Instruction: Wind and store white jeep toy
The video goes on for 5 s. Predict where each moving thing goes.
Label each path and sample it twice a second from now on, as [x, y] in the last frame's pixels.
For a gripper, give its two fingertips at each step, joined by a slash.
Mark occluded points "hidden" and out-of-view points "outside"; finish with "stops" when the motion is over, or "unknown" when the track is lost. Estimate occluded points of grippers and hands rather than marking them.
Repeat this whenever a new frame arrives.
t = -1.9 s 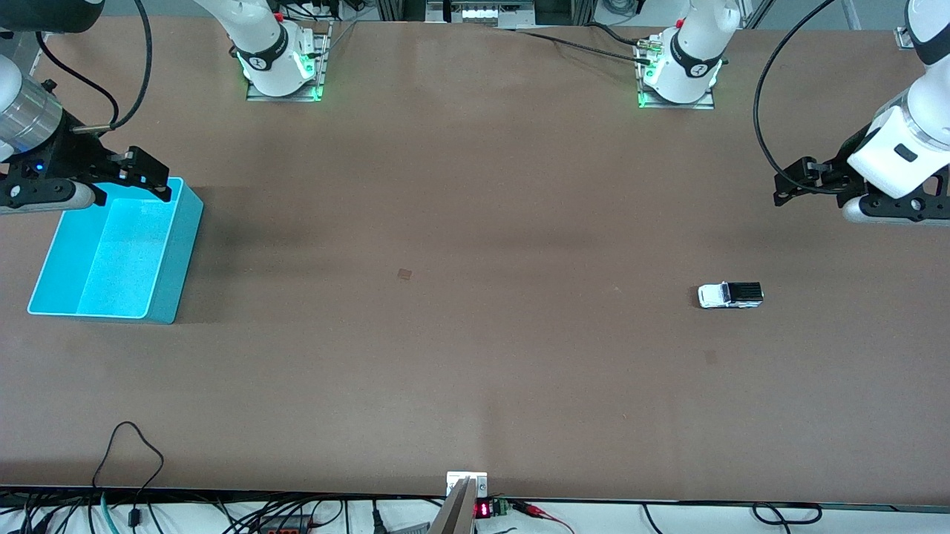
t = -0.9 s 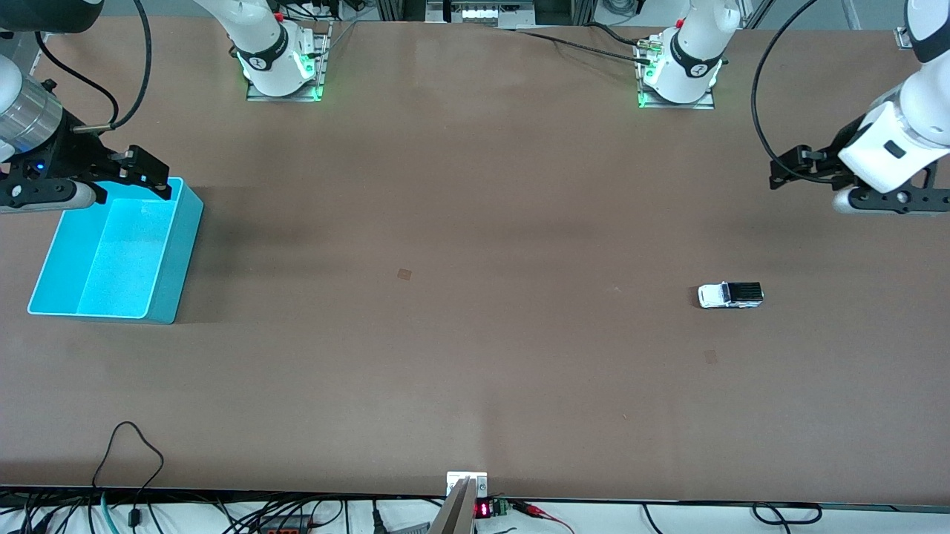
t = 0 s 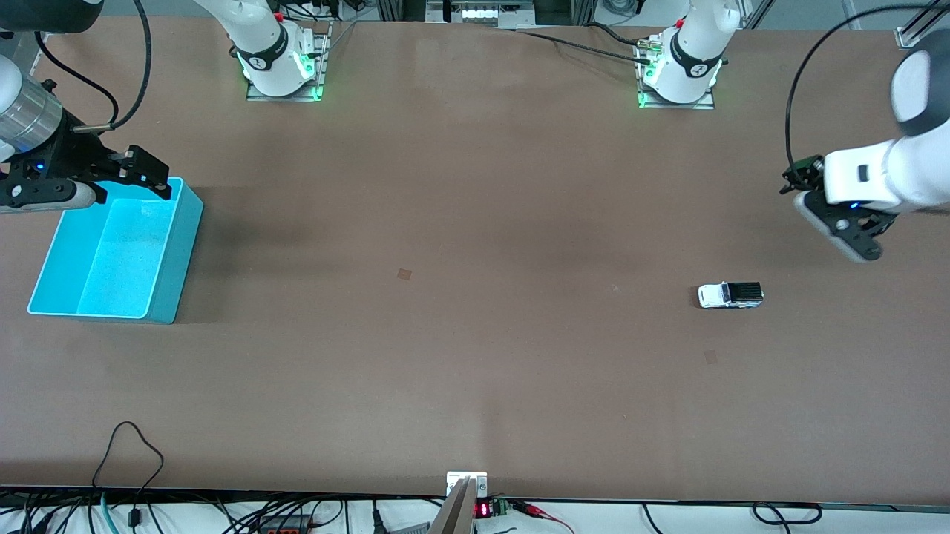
white jeep toy: [730, 295] [730, 295] [730, 295] [730, 295] [730, 295] [730, 294] [736, 293] [748, 292] [776, 290] [798, 289] [802, 288]
robot's left gripper: [786, 190]/[825, 226] [773, 225]/[794, 268] [756, 262]/[768, 303] [744, 274]/[753, 313] [736, 277]/[743, 308] [735, 283]/[737, 302] [736, 283]/[737, 302] [757, 283]/[759, 302] [791, 280]/[794, 299] [807, 278]/[811, 296] [810, 277]/[813, 296]

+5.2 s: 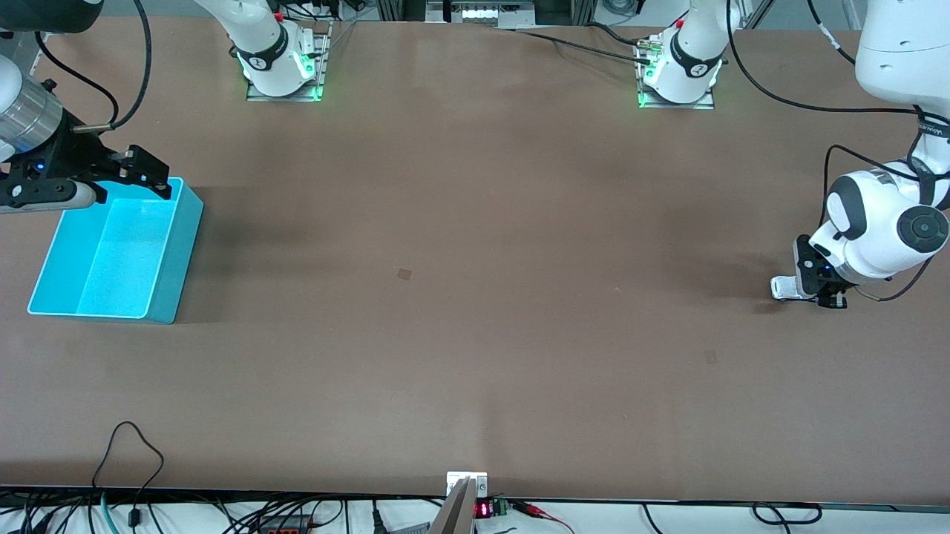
white jeep toy: [803, 288] [803, 288] [793, 285] [753, 285] [688, 285] [619, 286] [548, 288] [464, 288] [404, 289] [368, 289] [362, 289]
robot's left gripper: [810, 277]/[813, 296] [810, 277]/[813, 296] [809, 261]/[812, 299] [823, 265]/[830, 305] [826, 263]/[840, 304] [822, 253]/[847, 292] [808, 243]/[844, 275] [786, 244]/[833, 263] [777, 221]/[830, 230] [798, 196]/[857, 203] [794, 196]/[853, 203]
robot's right gripper: [107, 198]/[166, 194] [107, 198]/[166, 194] [107, 198]/[166, 194] [107, 198]/[166, 194] [107, 198]/[166, 194] [107, 198]/[166, 194] [107, 198]/[166, 194] [107, 198]/[166, 194] [109, 199]/[167, 195] [110, 200]/[169, 196] [142, 223]/[196, 211]

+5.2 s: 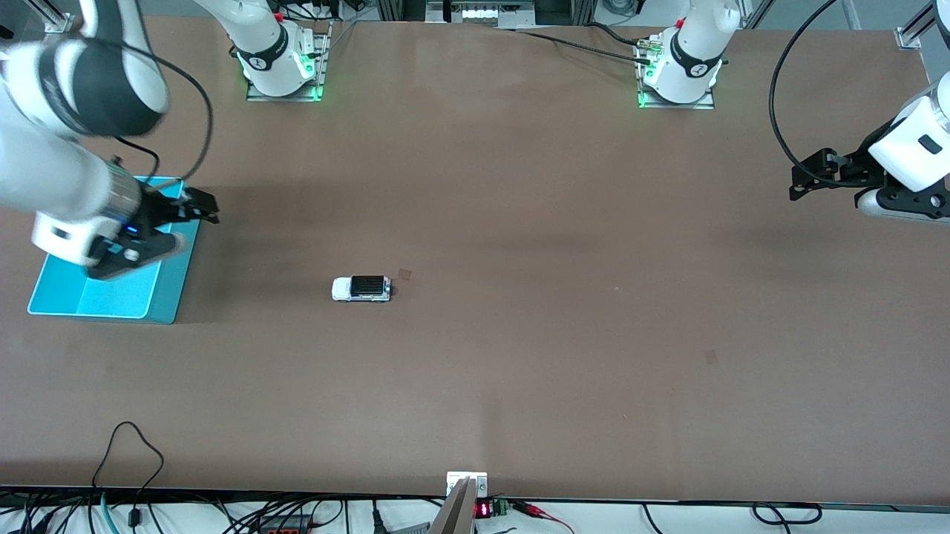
white jeep toy: [362, 289] [362, 289] [362, 289] [362, 289] [362, 289] [362, 289] [349, 292] [304, 290] [260, 288] [199, 267] [147, 243]
robot's right gripper: [164, 237]/[213, 219] [258, 273]/[287, 235] [320, 298]/[331, 257] [344, 306]/[354, 267] [351, 307]/[361, 269] [360, 302]/[362, 281] [352, 302]/[356, 281] [293, 301]/[307, 281] [244, 286]/[267, 273] [187, 263]/[214, 259] [130, 246]/[158, 245]

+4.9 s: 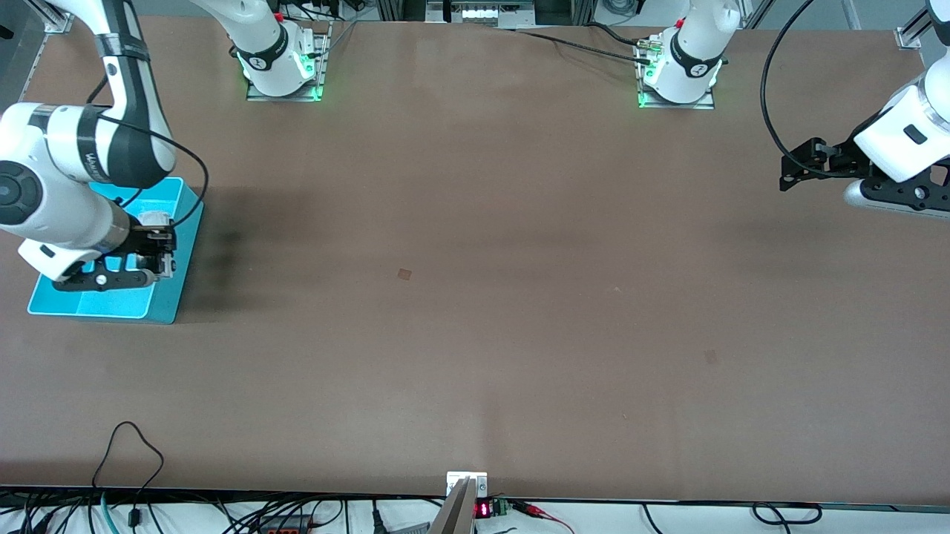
white jeep toy: [153, 246] [131, 233] [128, 225] [131, 225] [138, 224] stops
robot's right gripper: [138, 249]/[166, 248] [114, 230]/[140, 230] [115, 224]/[139, 225] [116, 225]/[139, 226] [124, 224]/[146, 225] [118, 225]/[152, 226] [100, 229]/[145, 228] [82, 226]/[131, 222] [76, 236]/[128, 231] [64, 233]/[121, 231] [67, 218]/[123, 217]

